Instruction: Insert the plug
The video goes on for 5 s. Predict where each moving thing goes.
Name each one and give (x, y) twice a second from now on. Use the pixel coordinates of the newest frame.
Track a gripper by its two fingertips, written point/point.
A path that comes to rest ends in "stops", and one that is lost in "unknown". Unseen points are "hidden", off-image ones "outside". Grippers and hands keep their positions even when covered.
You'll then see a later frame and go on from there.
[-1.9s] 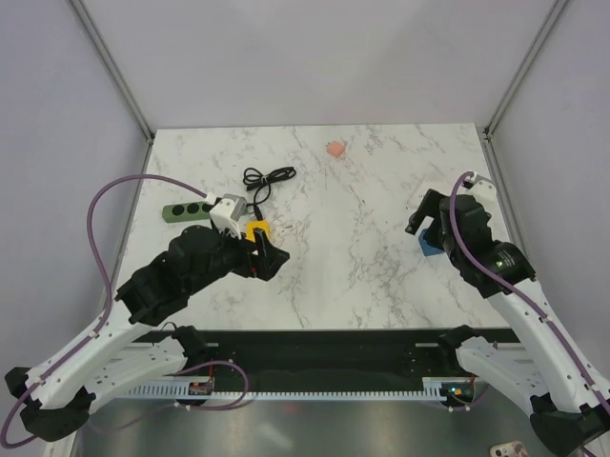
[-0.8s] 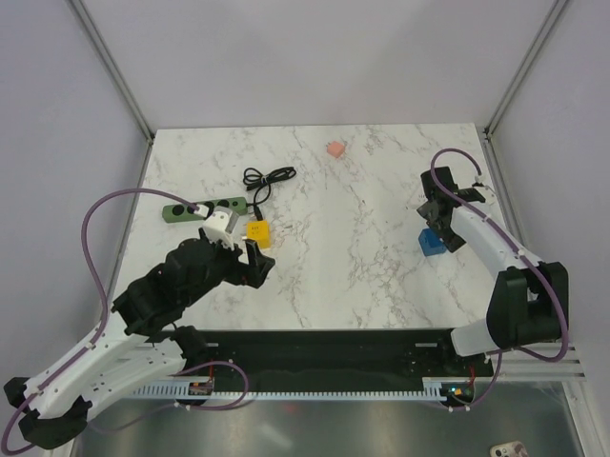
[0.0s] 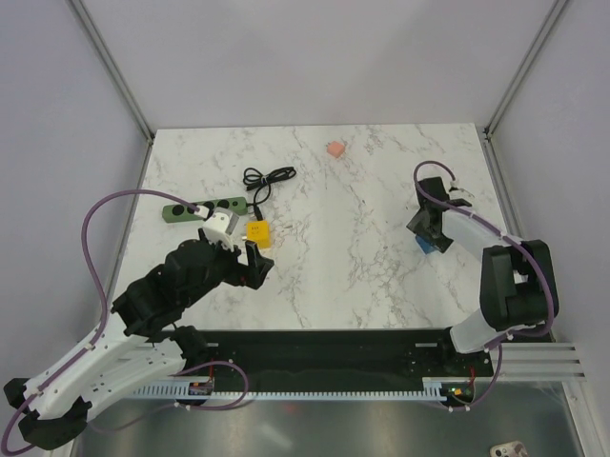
blue cube plug adapter: (429, 241) (373, 256) hidden hidden (325, 272) (318, 272) (324, 269) (330, 253) (324, 254) (327, 251) (342, 231)
robot's left gripper: (242, 250)/(273, 260) (246, 252)/(276, 261) (263, 259)/(289, 264) (273, 265)/(296, 264) (289, 269)/(310, 268) (297, 271)/(316, 268) (312, 275)/(322, 267) (317, 263)/(321, 249) (314, 267)/(317, 250) (317, 265)/(319, 247) (320, 266)/(322, 241)
robot's right gripper: (419, 233)/(438, 247) (357, 256)/(380, 251) (335, 289)/(354, 274) (329, 279)/(349, 262) (317, 286)/(335, 267) (309, 287)/(327, 267) (308, 278)/(334, 255) (317, 259)/(343, 241) (312, 260)/(335, 244) (314, 264)/(334, 249) (314, 255)/(336, 241)

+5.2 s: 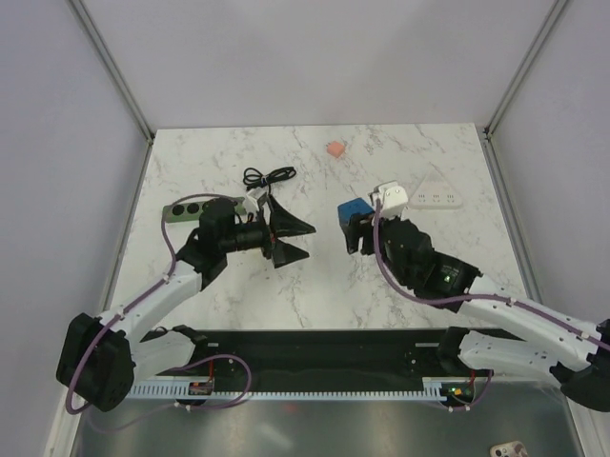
blue cube plug adapter: (356, 213) hidden (439, 189) (454, 195) (458, 195) (456, 192) (457, 193) (459, 195) (459, 194) stops
robot's left gripper: (308, 253)/(314, 230) (279, 235)/(301, 231) (273, 243)/(297, 243) stops
robot's right gripper: (343, 224)/(368, 216) (414, 193)/(438, 192) (427, 192)/(450, 191) (444, 198)/(467, 199) (447, 197)/(469, 199) (445, 193)/(468, 195) (447, 195)/(469, 196) (448, 198)/(470, 200) (448, 194)/(469, 196) stops

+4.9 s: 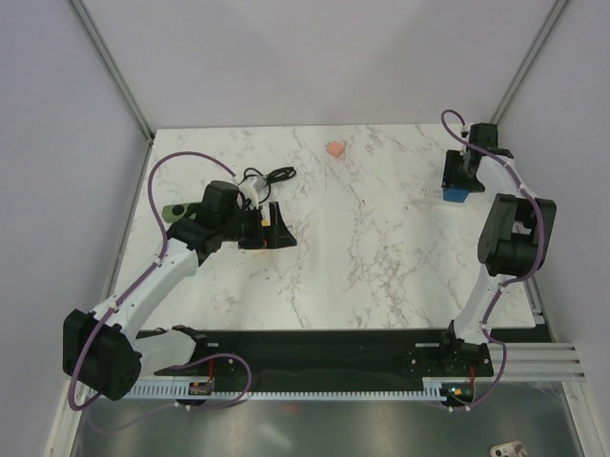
blue cube plug adapter: (456, 190) (457, 189) (422, 186) (387, 184) (363, 199) (361, 201) (373, 210) (406, 227) (410, 230) (410, 230) (402, 226)
white triangular power strip: (436, 189) (437, 186) (403, 186) (368, 187) (344, 204) (341, 206) (352, 212) (385, 226) (388, 229) (388, 229) (380, 227)
robot's left gripper: (270, 242)/(295, 242) (270, 242)/(295, 242) (270, 241)/(294, 241) (269, 240)/(293, 240) (276, 247)/(298, 244) (272, 246)/(294, 244) (259, 248)/(284, 247) (252, 252)/(279, 250) (245, 254)/(274, 250) (241, 245)/(271, 240) (243, 241)/(271, 236)
robot's right gripper: (445, 192)/(466, 194) (445, 190)/(466, 194) (435, 181)/(456, 182) (378, 184)/(397, 178) (356, 206)/(375, 198) (352, 206)/(370, 200) (367, 214)/(387, 209) (396, 229)/(418, 227) (403, 230)/(433, 228) (398, 226)/(416, 225) (398, 230)/(414, 229)

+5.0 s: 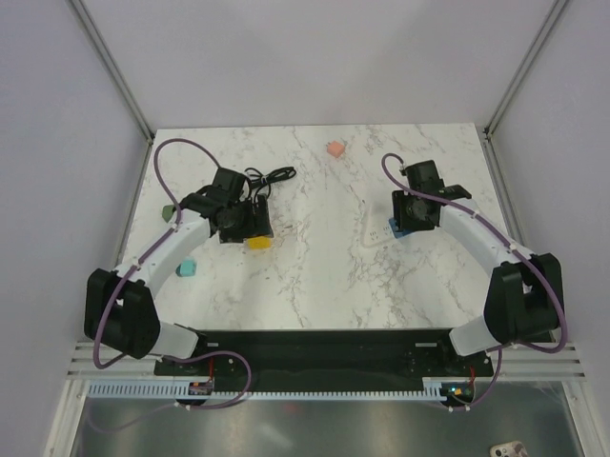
yellow cube plug adapter: (257, 234) (257, 234) (257, 234) (283, 225) (296, 227) (298, 223) (300, 225) (327, 216) (371, 226) (390, 234) (385, 227)
robot's left gripper: (243, 239)/(272, 234) (244, 234)/(273, 230) (252, 237)/(267, 236) (275, 227)/(291, 225) (283, 231)/(296, 233) (286, 227)/(299, 231) (285, 232)/(298, 236) (283, 230)/(303, 237) (280, 235)/(301, 242) (270, 236)/(293, 244) (267, 235)/(291, 243)
robot's right gripper: (397, 229)/(414, 228) (386, 216)/(411, 214) (377, 220)/(402, 217) (360, 225)/(384, 219) (337, 203)/(359, 213) (300, 213)/(324, 218) (288, 222)/(306, 223) (315, 212)/(335, 212) (368, 222)/(391, 219) (380, 232)/(401, 228) (375, 222)/(395, 218)

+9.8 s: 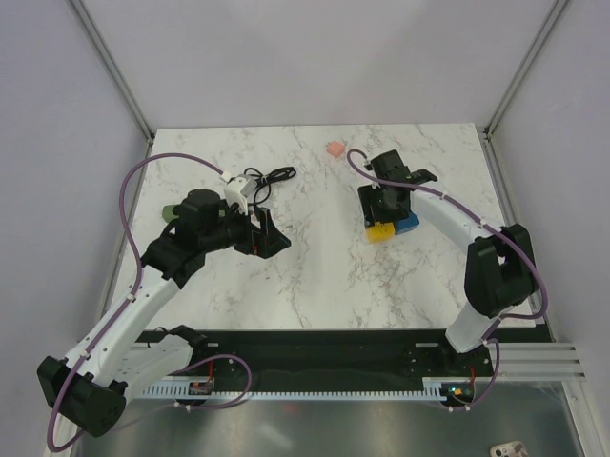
yellow cube plug adapter: (379, 229) (378, 233) (381, 236) (356, 221) (342, 224) (338, 228) (338, 232) (338, 239) (335, 250) (335, 257) (339, 260)
robot's left gripper: (265, 233)/(289, 242) (265, 233)/(289, 242) (265, 233)/(289, 241) (286, 232)/(305, 247) (312, 224)/(327, 253) (314, 211)/(333, 242) (332, 223)/(344, 247) (332, 230)/(343, 254) (330, 243)/(336, 270) (331, 249)/(335, 276) (328, 244)/(336, 282)
robot's right gripper: (369, 226)/(389, 222) (367, 227)/(387, 224) (369, 236)/(389, 233) (347, 203)/(364, 203) (334, 205)/(345, 209) (329, 207)/(337, 211) (331, 215)/(337, 221) (333, 224)/(339, 230) (330, 243)/(336, 245) (330, 254)/(335, 253) (332, 259)/(338, 258)

